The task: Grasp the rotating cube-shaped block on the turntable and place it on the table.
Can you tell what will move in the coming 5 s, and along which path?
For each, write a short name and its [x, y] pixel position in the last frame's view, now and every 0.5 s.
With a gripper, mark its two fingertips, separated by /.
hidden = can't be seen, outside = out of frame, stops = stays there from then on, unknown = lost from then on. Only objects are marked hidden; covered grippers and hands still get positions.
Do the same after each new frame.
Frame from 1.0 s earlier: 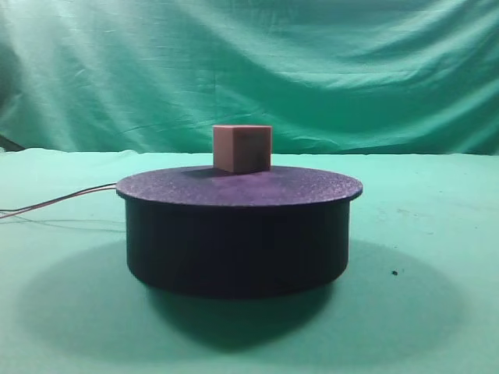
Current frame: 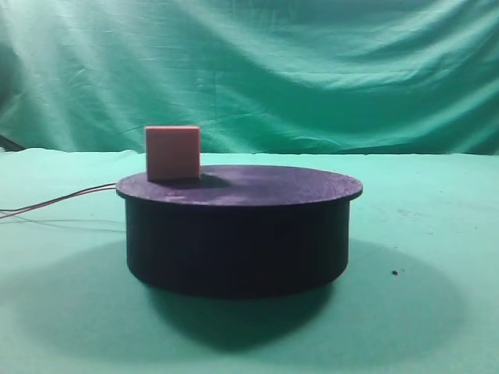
reddish-pink cube block: [172, 153] [176, 158] [201, 161] [258, 163] [304, 161] [322, 156] [381, 65] [426, 106] [460, 200] [468, 223] [468, 223]
black robot gripper: outside outside outside outside [322, 45]/[423, 85] [305, 128]/[382, 146] [359, 80]/[416, 78] [396, 86]/[456, 82] [419, 128]/[486, 127] [425, 0]/[493, 6] outside

